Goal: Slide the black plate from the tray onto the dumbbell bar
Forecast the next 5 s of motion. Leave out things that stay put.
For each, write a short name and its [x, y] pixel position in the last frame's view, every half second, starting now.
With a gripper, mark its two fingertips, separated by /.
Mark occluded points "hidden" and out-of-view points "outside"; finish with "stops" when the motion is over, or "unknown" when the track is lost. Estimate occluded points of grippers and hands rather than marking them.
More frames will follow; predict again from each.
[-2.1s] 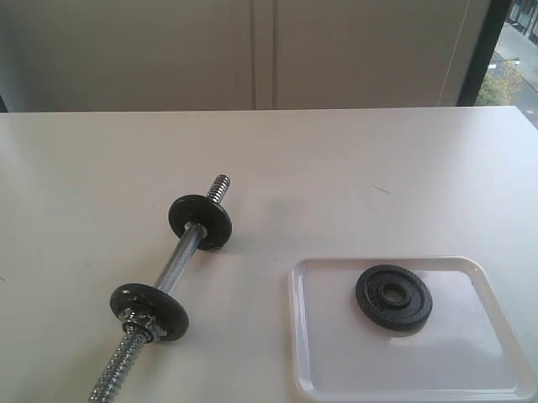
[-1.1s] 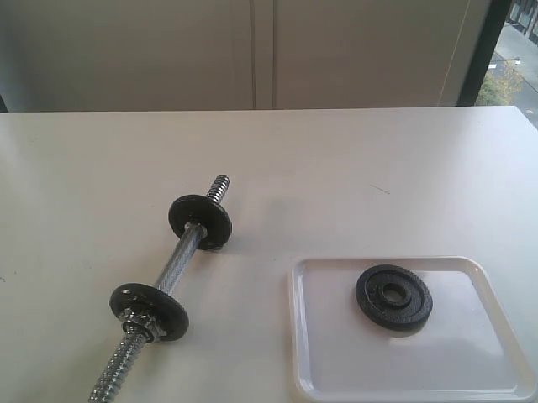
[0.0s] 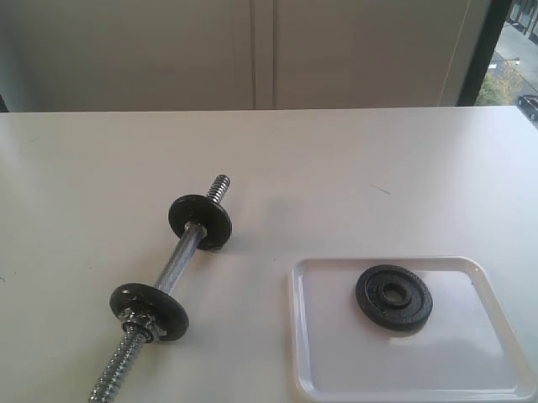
robot's left gripper: outside outside outside outside outside outside outside outside [141, 177]/[144, 178] [148, 195]/[193, 211] [148, 214]/[214, 234]

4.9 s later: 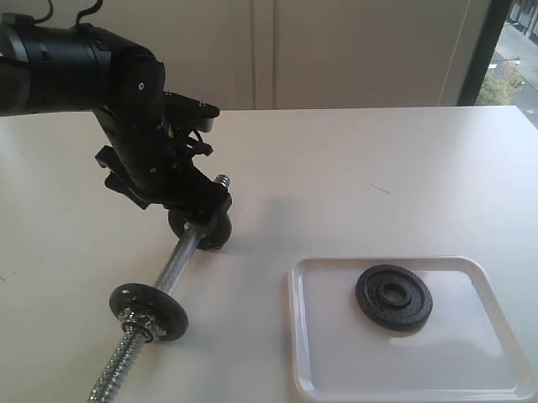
chrome dumbbell bar with plates: [166, 279] [166, 279] [166, 279] [155, 283] [143, 286] [140, 291] [142, 291] [138, 304] stops
robot's left gripper: [147, 206]/[214, 226] [152, 245]/[213, 265] [162, 249]/[209, 266] [178, 250]/[201, 258] [172, 258]/[193, 269] [174, 267]/[193, 281] [178, 271]/[194, 287] [177, 283]/[193, 300] [177, 278]/[193, 294] stops
robot's right gripper: outside outside outside outside outside outside outside outside outside [492, 198]/[492, 198] [402, 277]/[405, 275]

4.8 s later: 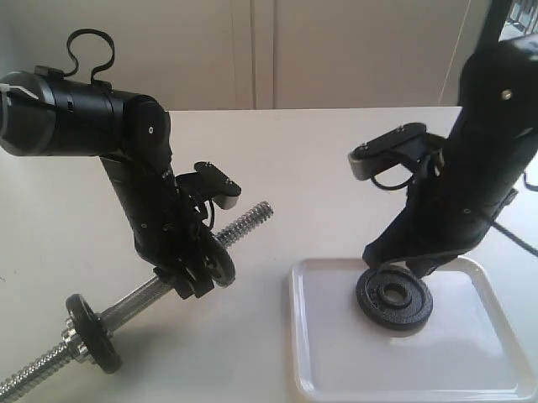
black weight plate: [394, 297] [394, 297] [394, 297] [394, 297] [394, 298] [392, 299] [391, 302] [384, 271] [360, 205] [341, 184] [319, 193]
robot's right gripper: [418, 269]/[418, 269] [366, 291]/[425, 257] [354, 277]/[420, 239] [361, 304]/[427, 270] [360, 327]/[425, 294] [360, 340]/[428, 311] [362, 339]/[425, 313] [354, 278]/[419, 255] [334, 198]/[386, 198] [324, 188]/[354, 215] [293, 180]/[321, 213]

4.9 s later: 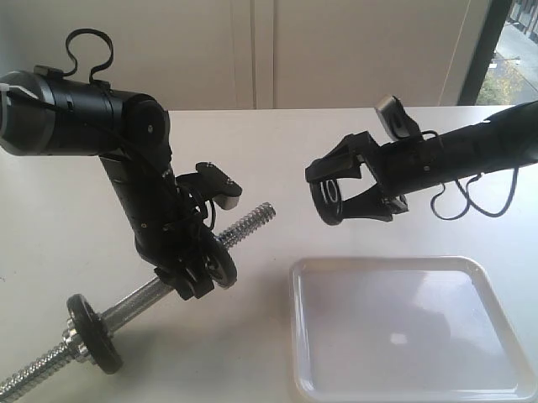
black weight plate: [326, 192] [300, 196] [273, 200] [276, 199] [284, 195] [282, 188] [282, 184] [280, 181] [271, 185] [269, 197] [260, 204]
chrome dumbbell bar with plates: [139, 300] [138, 301] [138, 303] [139, 302] [140, 301] [147, 294] [149, 292] [149, 293] [147, 295] stops
robot's left gripper: [180, 279]/[196, 295] [181, 280]/[197, 297] [179, 283]/[195, 300] [179, 284]/[195, 300] [180, 282]/[196, 298] [184, 269]/[200, 286] stops
robot's right gripper: [308, 178]/[336, 211] [266, 180]/[294, 214] [244, 187]/[277, 219] [250, 183]/[281, 217] [260, 178]/[289, 213] [259, 169]/[286, 207] [259, 166]/[286, 207] [253, 161]/[281, 203] [245, 166]/[275, 207] [245, 176]/[276, 218] [227, 187]/[263, 225]

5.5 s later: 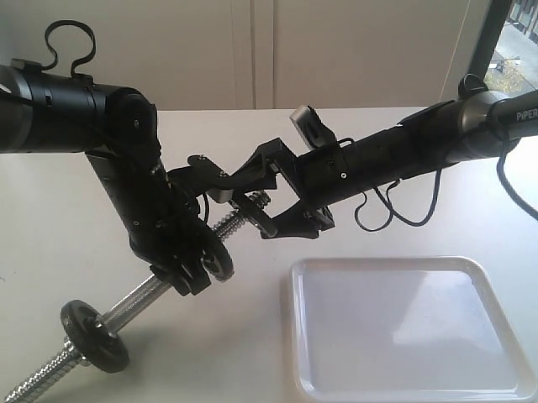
black weight plate: [251, 212] [245, 215] [237, 222] [229, 233] [225, 241] [226, 250] [225, 260] [224, 261] [220, 258] stops
robot's left gripper: [179, 274]/[195, 290] [176, 273]/[193, 289] [173, 274]/[189, 291] [180, 272]/[197, 288] [182, 272]/[198, 288] [181, 275]/[197, 291] [180, 288]/[196, 305] [180, 271]/[206, 297] [172, 270]/[202, 301] [159, 259]/[189, 291] [84, 193]/[106, 207]
robot's right gripper: [216, 195]/[253, 233] [212, 194]/[249, 231] [210, 195]/[251, 233] [220, 190]/[258, 229] [231, 181]/[266, 224] [277, 167]/[291, 190] [286, 177]/[287, 179] [286, 177]/[287, 179] [286, 177]/[287, 179] [286, 177]/[287, 179] [298, 117]/[299, 118]

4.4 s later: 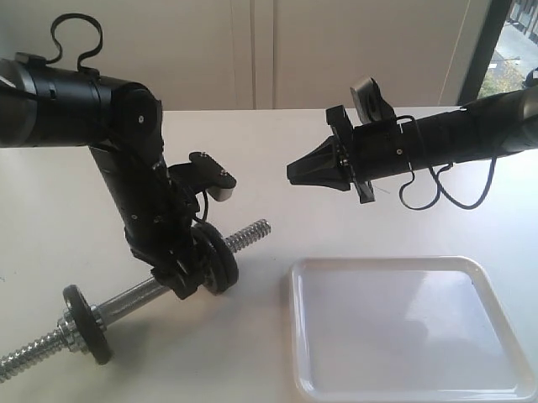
robot's left gripper: [164, 266]/[194, 299] [90, 196]/[127, 222] [77, 199]/[81, 200] [79, 195]/[83, 197] outside outside outside outside outside outside outside
robot's right gripper: [286, 177]/[287, 179] [289, 132]/[290, 134] [363, 106]/[366, 106] [369, 96]/[372, 96] stops

